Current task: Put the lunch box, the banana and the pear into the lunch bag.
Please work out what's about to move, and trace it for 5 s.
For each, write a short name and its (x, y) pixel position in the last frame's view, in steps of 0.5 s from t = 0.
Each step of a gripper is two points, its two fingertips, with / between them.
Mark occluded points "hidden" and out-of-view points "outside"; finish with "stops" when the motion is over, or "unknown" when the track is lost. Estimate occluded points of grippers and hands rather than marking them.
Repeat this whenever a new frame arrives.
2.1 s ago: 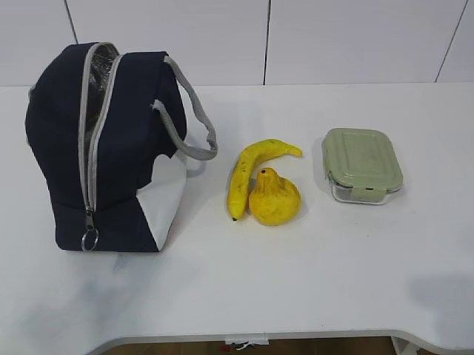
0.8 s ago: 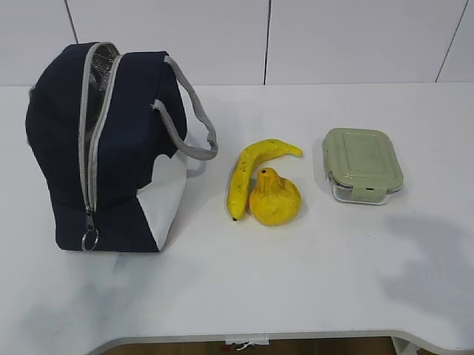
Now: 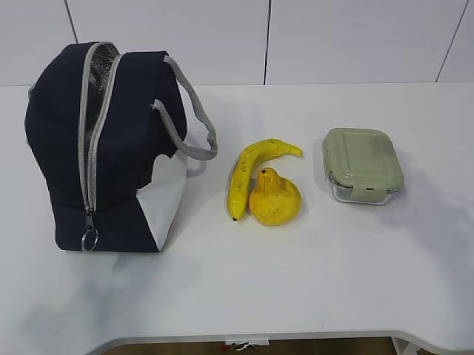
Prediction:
clear lunch box with green lid: (362, 165) (362, 165) (362, 165) (362, 165) (362, 165) (362, 165) (362, 165) (359, 165) (355, 165) (354, 164) (353, 159)
robot's right gripper: outside outside (454, 122)/(465, 137) (442, 112)/(452, 126) (434, 123)/(447, 141) (411, 147)/(423, 173) (377, 142)/(389, 166) (364, 147)/(376, 170) (365, 150)/(376, 170) stops

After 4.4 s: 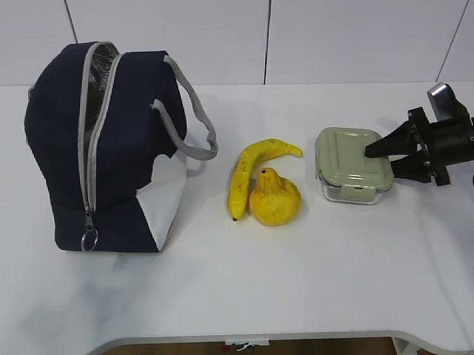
navy and white lunch bag: (108, 151) (108, 151) (108, 151) (108, 151) (108, 151) (108, 151) (108, 151) (108, 151) (109, 150) (114, 148) (124, 145)
clear lunch box with green lid: (354, 165) (353, 161) (352, 156) (351, 152) (321, 112) (276, 75) (222, 62) (191, 53) (162, 43) (140, 32) (158, 83)
robot's left gripper: outside outside outside outside outside outside outside/(15, 59) (47, 75)/(71, 65) (72, 89)/(73, 88) (83, 80)/(84, 80) (84, 71)/(85, 71)
robot's right gripper: (366, 153)/(376, 170) (366, 153)/(375, 169) (367, 152)/(376, 168) (366, 138)/(376, 155) (336, 103)/(346, 121) (295, 63)/(304, 85) (247, 47)/(255, 73) (194, 36)/(204, 65) (168, 17)/(181, 47) (168, 6)/(180, 37) (176, 72)/(192, 93)

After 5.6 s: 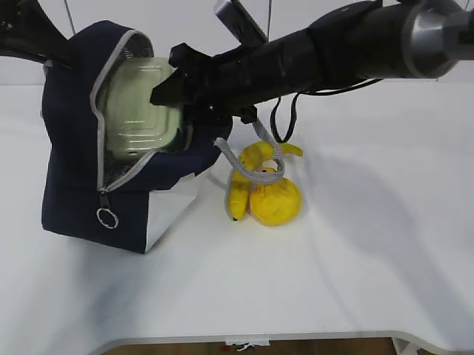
navy and white lunch bag: (124, 143) (122, 150) (125, 155) (127, 160) (127, 159) (127, 157) (126, 156) (124, 155) stops
clear lunch box with green lid: (144, 108) (135, 133) (135, 147) (135, 161) (132, 164) (130, 167) (127, 169) (125, 170) stops
robot's left gripper: (89, 62)/(90, 61) (86, 76)/(87, 76) (85, 98)/(86, 98) (87, 101)/(87, 101) (87, 101)/(87, 101) (87, 101)/(87, 101) (87, 101)/(87, 101) (83, 104)/(84, 104) stops
robot's right gripper: (154, 98)/(175, 112) (145, 129)/(165, 141) (151, 153)/(170, 164) (148, 155)/(170, 168) (139, 144)/(164, 162) (160, 127)/(190, 141) (156, 81)/(187, 96) (224, 82)/(258, 91) (251, 94)/(284, 106) (247, 121)/(277, 134) (242, 143)/(271, 155)

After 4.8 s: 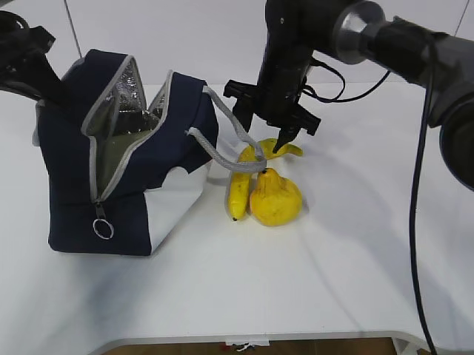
yellow banana: (250, 167) (250, 167) (250, 168) (250, 169) (242, 148) (244, 94) (246, 41) (243, 7) (219, 0) (165, 43) (141, 100)
robot's left gripper: (83, 103)/(83, 103) (83, 103)/(83, 103) (82, 104)/(83, 103) (82, 103)/(83, 103) (82, 103)/(83, 103) (82, 103)/(83, 103) (82, 103)/(83, 103) (82, 103)/(83, 103) (82, 103)/(83, 103) (94, 95)/(95, 95) (97, 92)/(97, 92)
robot's right gripper: (243, 135)/(272, 148) (238, 142)/(266, 155) (235, 150)/(264, 162) (235, 164)/(260, 175) (232, 147)/(247, 153) (228, 64)/(245, 71) (229, 28)/(246, 32) outside outside (137, 7)/(155, 19) (121, 81)/(136, 94)

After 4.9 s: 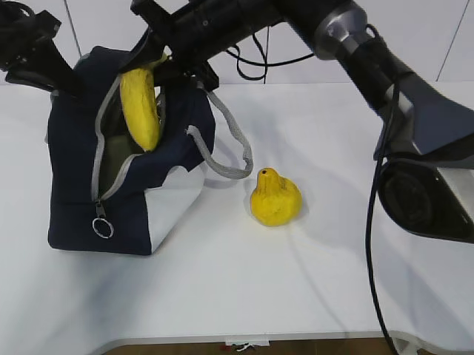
yellow banana: (144, 95) (133, 116) (132, 119) (130, 122) (128, 124) stops
robot's left gripper: (96, 93)/(97, 93) (97, 92)/(97, 92) (95, 93)/(96, 92) (94, 93)/(95, 93) (92, 98)/(92, 97) (87, 103)/(87, 102) (86, 103)/(87, 103) (86, 108)/(86, 108) stops
robot's right gripper: (124, 68)/(139, 81) (114, 92)/(139, 111) (120, 61)/(148, 89) outside/(196, 10) outside (232, 33)/(266, 20) (278, 70)/(316, 56) (261, 97)/(302, 90) (252, 147)/(289, 140) (247, 177)/(282, 169) (246, 186)/(281, 178)

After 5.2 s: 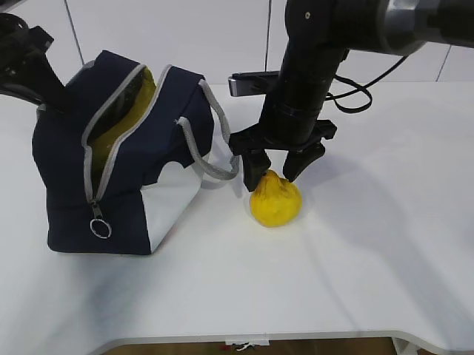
navy and white lunch bag: (120, 152) (120, 152) (120, 152) (120, 153) (122, 153) (122, 153) (121, 152) (134, 149) (165, 144) (197, 138) (224, 136)
yellow banana: (127, 124) (127, 124) (127, 124) (127, 124) (128, 124) (129, 124) (129, 126) (142, 124) (172, 119) (202, 114) (227, 112)
yellow pear: (275, 200) (267, 176) (258, 120) (228, 79) (173, 118) (142, 140) hidden hidden hidden hidden hidden
robot's left gripper: (85, 110)/(86, 110) (85, 110)/(86, 110) (85, 110)/(86, 110) (87, 108)/(88, 108) (94, 103)/(94, 103) (94, 103)/(94, 103) (91, 105)/(92, 105) (91, 106)/(92, 105) (93, 104)/(93, 104) (151, 85)/(151, 85) (235, 78)/(236, 78)
robot's right gripper: (247, 187)/(281, 179) (260, 179)/(276, 175) (258, 104)/(273, 100) (194, 13)/(212, 18) (135, 50)/(151, 57) (128, 57)/(164, 69) (174, 73)/(211, 81) (164, 107)/(202, 116) (183, 117)/(185, 117) (217, 74)/(218, 74) (266, 69)/(266, 69)

